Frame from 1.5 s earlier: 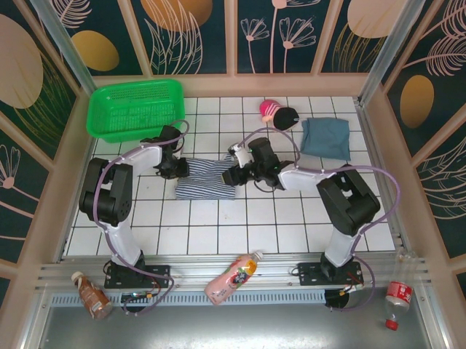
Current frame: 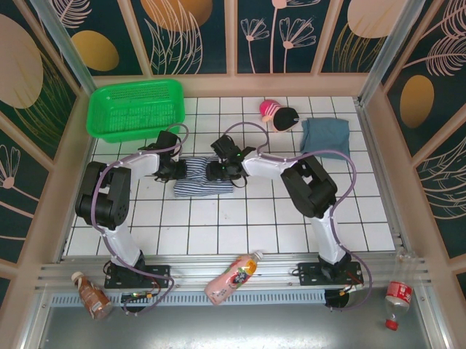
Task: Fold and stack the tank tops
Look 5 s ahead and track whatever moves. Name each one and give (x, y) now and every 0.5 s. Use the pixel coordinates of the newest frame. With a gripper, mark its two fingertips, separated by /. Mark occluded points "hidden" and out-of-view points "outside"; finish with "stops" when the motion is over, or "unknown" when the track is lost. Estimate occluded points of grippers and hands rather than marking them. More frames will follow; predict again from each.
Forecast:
striped tank top: (204, 177) (209, 177) (250, 175) (281, 161) (298, 143) (312, 132) (325, 127) (331, 122) (332, 125) (333, 128) (334, 131)
robot's left gripper: (181, 176)/(183, 175) (181, 176)/(190, 175) (186, 160)/(198, 157) (188, 161)/(200, 157) (188, 164)/(200, 161) (189, 166)/(200, 163) (189, 168)/(201, 165) (190, 168)/(201, 165) (189, 170)/(201, 167) (155, 147)/(180, 144) (132, 164)/(156, 159)
robot's right gripper: (211, 176)/(225, 175) (223, 174)/(224, 174) (265, 171)/(267, 171) (299, 151)/(300, 150) (314, 127)/(316, 126) (327, 122)/(329, 122) (338, 118)/(340, 118) (344, 114)/(346, 114) (348, 129)/(359, 129) (329, 124)/(354, 129) (316, 147)/(339, 153)

